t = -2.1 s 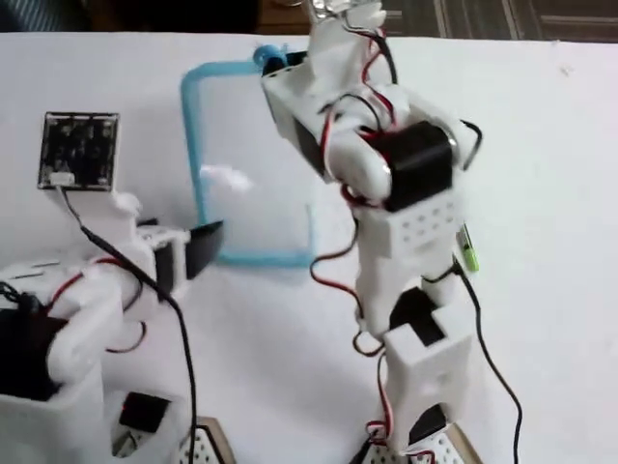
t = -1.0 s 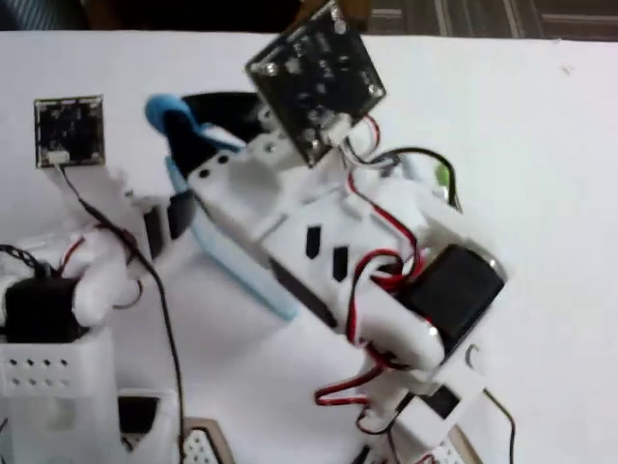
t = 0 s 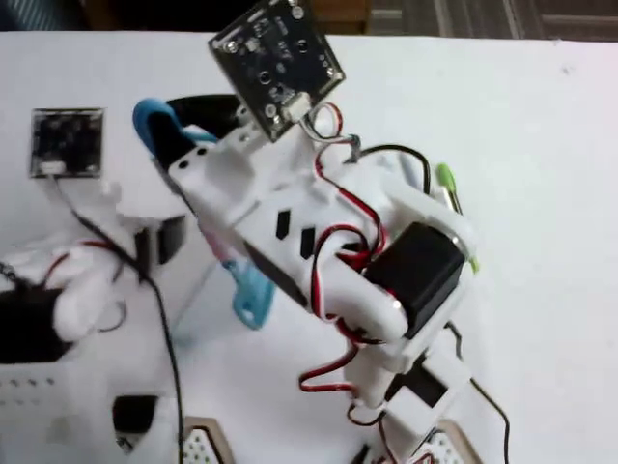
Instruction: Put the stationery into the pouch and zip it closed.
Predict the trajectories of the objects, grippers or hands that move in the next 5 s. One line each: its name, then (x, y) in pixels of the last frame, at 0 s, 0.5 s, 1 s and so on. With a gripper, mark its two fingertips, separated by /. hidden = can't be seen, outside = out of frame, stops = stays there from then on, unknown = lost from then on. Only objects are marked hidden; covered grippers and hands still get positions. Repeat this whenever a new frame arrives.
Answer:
translucent pouch with blue zipper: (227, 256) (233, 254) (234, 253) (237, 250) (238, 246) (224, 238) (223, 233) (226, 228) (232, 223) (230, 225) (223, 230)
left gripper: (185, 216)/(168, 217) (156, 252)/(89, 255) (219, 275)/(149, 266) (244, 276)/(178, 261) (251, 275)/(194, 258) (219, 266)/(196, 256) (210, 255)/(198, 251) (215, 249)/(203, 244) (214, 251)/(202, 246) (203, 255)/(192, 248) (188, 255)/(179, 248)
right gripper: (153, 113)/(168, 102) (177, 91)/(192, 81) (183, 85)/(198, 75) (193, 79)/(209, 69) (211, 68)/(227, 59) (248, 45)/(265, 40) (273, 28)/(289, 26) (310, 13)/(325, 10) (334, 11)/(349, 8) (374, 24)/(389, 22) (432, 43)/(447, 40)

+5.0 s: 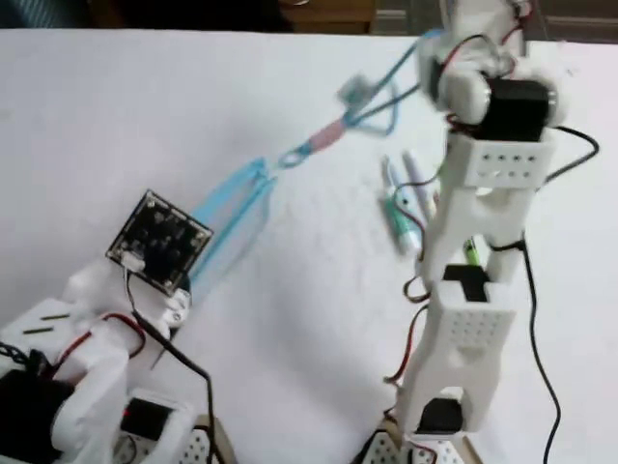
green and white glue stick: (401, 220) (401, 220) hidden hidden hidden (389, 234) (389, 234) (387, 235) (380, 238) (380, 226) (371, 222)
light blue pen: (405, 208) (405, 208) hidden hidden (400, 210) (380, 218) (380, 218) (376, 219) (358, 220) (341, 211) (329, 212)
left gripper: (188, 255)/(179, 248) (181, 246)/(172, 240) (178, 241)/(169, 236) stops
right gripper: (432, 43)/(447, 40) (380, 46)/(403, 44) (350, 213)/(387, 184) (378, 225)/(409, 199) (368, 218)/(400, 200) (376, 210)/(397, 197) (377, 198)/(401, 186) (364, 218)/(393, 205) (359, 217)/(383, 208) (360, 209)/(383, 200) (364, 187)/(394, 179)

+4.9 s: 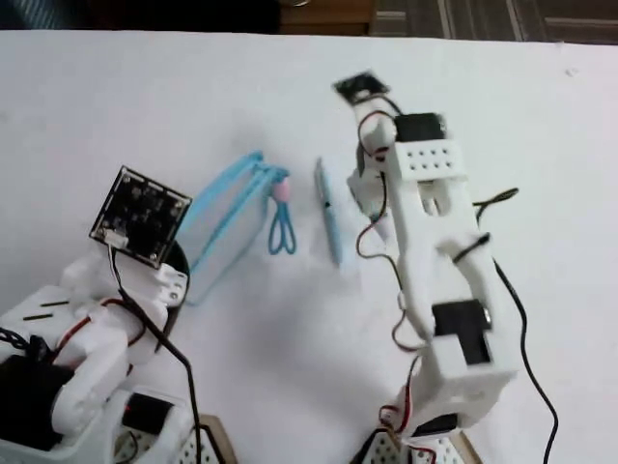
green and white glue stick: (378, 217) (351, 237) (351, 237) (351, 237) (362, 221) (386, 188) (342, 261) (292, 149) (246, 144) (239, 178) hidden
right gripper: (361, 195)/(385, 186) (352, 176)/(398, 167) (331, 205)/(372, 192) (334, 225)/(365, 214) (348, 210)/(371, 204) (373, 172)/(397, 170) (324, 239)/(351, 231) (282, 118)/(321, 123) (233, 113)/(273, 116) (224, 154)/(263, 152) (212, 161)/(274, 143)

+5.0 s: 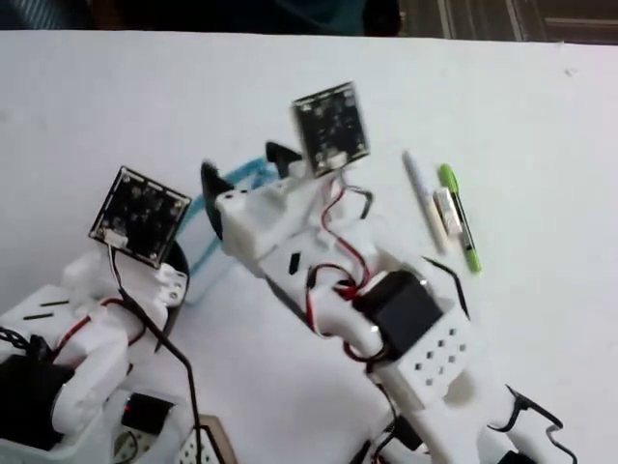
light blue pen: hidden (323, 207) (322, 206) (320, 205) (337, 133) (368, 91) (395, 205) (372, 230) (356, 106) (287, 111) (252, 159)
right gripper: (206, 161)/(269, 143) (297, 161)/(343, 149) (311, 173)/(342, 164) (307, 187)/(323, 183) (326, 116)/(343, 113) (356, 62)/(379, 61) (381, 174)/(404, 171) (359, 210)/(380, 206) (351, 82)/(381, 83) (279, 87)/(307, 84) (237, 133)/(272, 124)

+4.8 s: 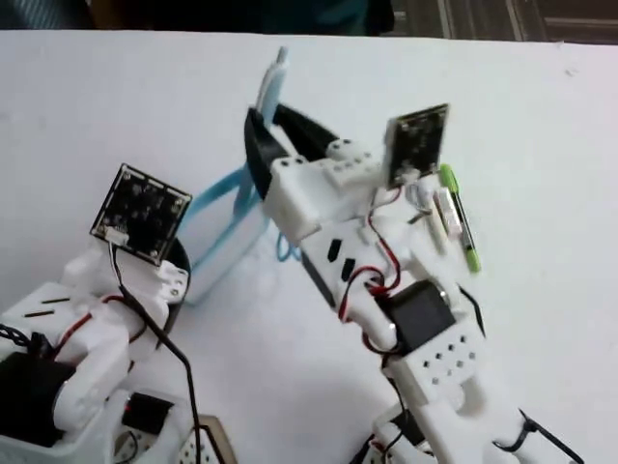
light blue pen: (261, 133) (239, 198) hidden hidden hidden hidden hidden hidden hidden hidden hidden
lavender and cream pen: (426, 202) (426, 202) hidden (426, 202) (421, 200) (414, 196) (405, 178) (409, 197) (410, 244) (371, 219) (305, 137)
right gripper: (252, 108)/(277, 105) (214, 170)/(265, 153) (295, 87)/(340, 77) (379, 149)/(414, 139) (408, 175)/(435, 166) (402, 175)/(421, 169) (394, 161)/(409, 156) (397, 180)/(414, 176) (398, 224)/(417, 221) (364, 195)/(387, 193) (303, 108)/(330, 108)

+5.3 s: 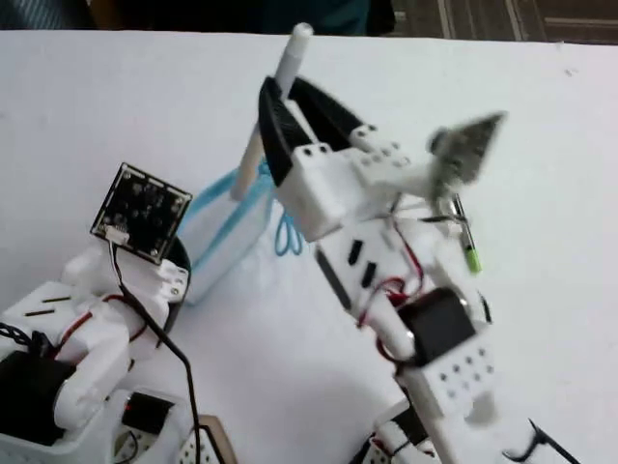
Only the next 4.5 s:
lavender and cream pen: (270, 112) (251, 160) hidden hidden hidden hidden hidden hidden hidden hidden
small white eraser: (448, 212) (448, 212) (448, 212) hidden hidden hidden (407, 224) (380, 240) (339, 246) (304, 134)
green and black marker: (461, 218) (461, 218) (461, 218) hidden (459, 216) (451, 214) (445, 213) hidden (445, 213) (445, 213)
right gripper: (269, 78)/(295, 78) (252, 138)/(289, 128) (315, 163)/(371, 142) (411, 191)/(458, 176) (426, 209)/(458, 197) (424, 210)/(448, 203) (391, 212)/(414, 204) (361, 225)/(386, 217) (324, 234)/(348, 227) (289, 125)/(318, 123)

